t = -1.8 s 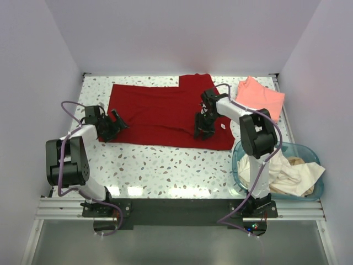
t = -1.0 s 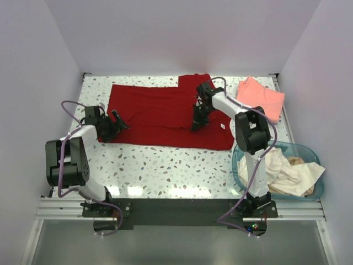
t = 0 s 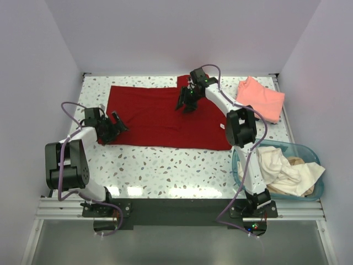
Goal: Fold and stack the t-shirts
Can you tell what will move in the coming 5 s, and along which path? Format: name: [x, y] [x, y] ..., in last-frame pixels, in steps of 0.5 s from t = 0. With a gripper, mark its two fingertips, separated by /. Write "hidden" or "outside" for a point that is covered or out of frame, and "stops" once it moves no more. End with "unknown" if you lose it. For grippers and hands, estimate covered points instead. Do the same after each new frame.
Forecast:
dark red t-shirt: [167, 115] [167, 116] [167, 116] [158, 119] [157, 120] [157, 121] [156, 121] [156, 123] [157, 134] [157, 135] [159, 139]
robot's left gripper: [116, 138]/[128, 130] [114, 136]/[127, 128] [126, 135]/[139, 127] [112, 138]/[124, 127] [110, 139]/[122, 129] [109, 140]/[122, 130] [108, 141]/[122, 132] [108, 145]/[121, 136] [108, 160]/[121, 147] [111, 143]/[125, 132] [117, 152]/[130, 142]
robot's right gripper: [175, 110]/[182, 113] [185, 108]/[195, 111] [199, 128]/[210, 131] [191, 137]/[202, 139] [197, 137]/[210, 138] [213, 151]/[224, 153] [214, 152]/[223, 154] [218, 154]/[219, 154] [222, 162]/[223, 162] [204, 140]/[214, 141] [192, 150]/[202, 151]

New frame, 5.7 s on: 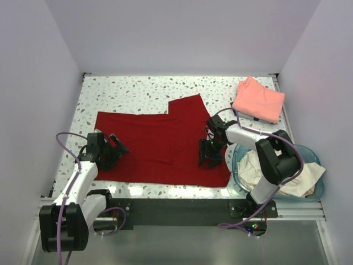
dark red t-shirt: [163, 145] [163, 147] [163, 147] [163, 147] [163, 147] [163, 147] [163, 147] [163, 147] [163, 147] [163, 145] [164, 138]
robot's left gripper: [116, 163]/[129, 151] [109, 143]/[123, 130] [112, 124]/[126, 113] [116, 113]/[129, 103] [112, 108]/[125, 98] [105, 113]/[117, 102] [102, 113]/[115, 102] [97, 113]/[109, 105] [97, 115]/[104, 112] [100, 114]/[101, 113] [103, 111]/[103, 111]
robot's right gripper: [199, 166]/[208, 167] [196, 142]/[207, 143] [196, 111]/[206, 113] [195, 95]/[205, 97] [198, 93]/[206, 95] [197, 94]/[204, 96] [197, 95]/[202, 96] [200, 96]/[200, 96] [201, 97]/[201, 97] [201, 97]/[201, 97] [203, 94]/[203, 94]

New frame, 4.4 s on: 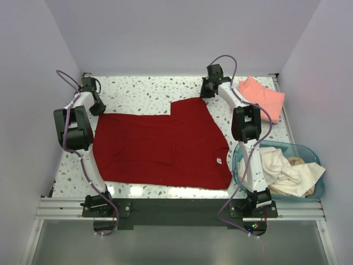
dark red t-shirt: [163, 147] [164, 140] [165, 133] [165, 126] [165, 130] [164, 136] stops
robot's left gripper: [99, 114]/[102, 113] [101, 113]/[101, 113] [108, 99]/[108, 99] [112, 93]/[112, 93] [109, 98]/[109, 98] [102, 108]/[102, 108] [101, 117]/[101, 117] [92, 129]/[104, 123] [113, 114]/[125, 108] stops
robot's right gripper: [201, 97]/[201, 97] [202, 97]/[202, 97] [206, 76]/[206, 76] [207, 76]/[207, 76] [211, 85]/[211, 85] [216, 109]/[216, 109] [218, 125]/[218, 125] [212, 150]/[219, 151] [201, 130]/[207, 130] [192, 127]/[196, 128] [191, 130]/[194, 131]

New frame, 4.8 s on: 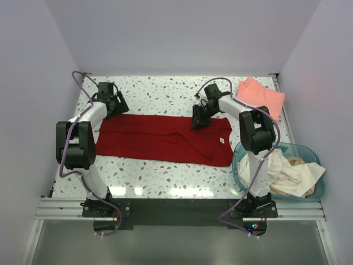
dark red t-shirt: [163, 139] [163, 139] [163, 139] [163, 139] [163, 139] [163, 139] [162, 137] [162, 133] [162, 131] [162, 133] [162, 134]
robot's left gripper: [114, 116]/[127, 110] [114, 116]/[127, 111] [111, 120]/[124, 115] [110, 122]/[123, 117] [111, 122]/[124, 117] [115, 120]/[127, 115] [105, 126]/[117, 118] [105, 126]/[118, 118] [115, 127]/[127, 121] [116, 139]/[128, 133] [126, 149]/[138, 142]
robot's right gripper: [191, 129]/[194, 130] [191, 134]/[191, 134] [182, 141]/[182, 141] [174, 142]/[175, 142] [173, 137]/[182, 136] [214, 117]/[223, 119] [212, 123]/[220, 124] [204, 95]/[212, 98] [203, 89]/[210, 93] [193, 120]/[200, 123] [189, 112]/[199, 116]

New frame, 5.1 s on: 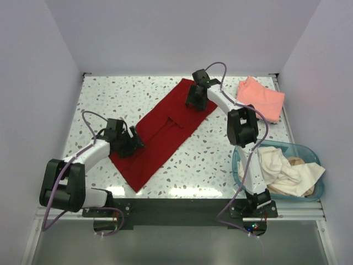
dark red t-shirt: [163, 134] [170, 134] [182, 134] stops
robot's left gripper: [132, 154]/[145, 146] [149, 169]/[162, 160] [171, 173]/[186, 167] [169, 167]/[186, 165] [147, 170]/[164, 167] [145, 174]/[162, 172] [143, 174]/[160, 172] [140, 178]/[156, 175] [146, 180]/[154, 179] [151, 180]/[154, 180] [155, 183]/[155, 183]
robot's right gripper: [188, 107]/[197, 110] [188, 97]/[197, 100] [189, 94]/[200, 97] [192, 99]/[205, 101] [188, 165]/[201, 164] [201, 180]/[212, 182] [201, 186]/[210, 187] [199, 189]/[205, 190] [198, 191]/[201, 191] [199, 191]/[202, 191] [203, 193]/[203, 193]

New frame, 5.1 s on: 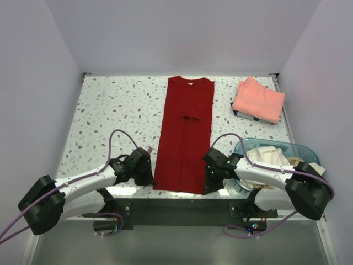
dark red t-shirt: [184, 135] [185, 132] [186, 123] [186, 119] [187, 115] stops
robot's left gripper: [155, 184]/[155, 184] [156, 175]/[156, 175] [160, 154]/[160, 154] [163, 134]/[163, 134] [164, 117]/[164, 117] [157, 108]/[169, 103] [150, 136]/[161, 133] [150, 143]/[161, 140] [153, 144]/[164, 141] [154, 146]/[163, 143] [159, 145]/[163, 144]
robot's right gripper: [204, 193]/[204, 193] [207, 186]/[207, 186] [211, 162]/[211, 162] [211, 143]/[211, 143] [210, 128]/[210, 128] [205, 110]/[216, 115] [208, 133]/[217, 137] [210, 148]/[217, 151] [208, 150]/[213, 152] [208, 152]/[209, 152] [208, 151]/[209, 152]

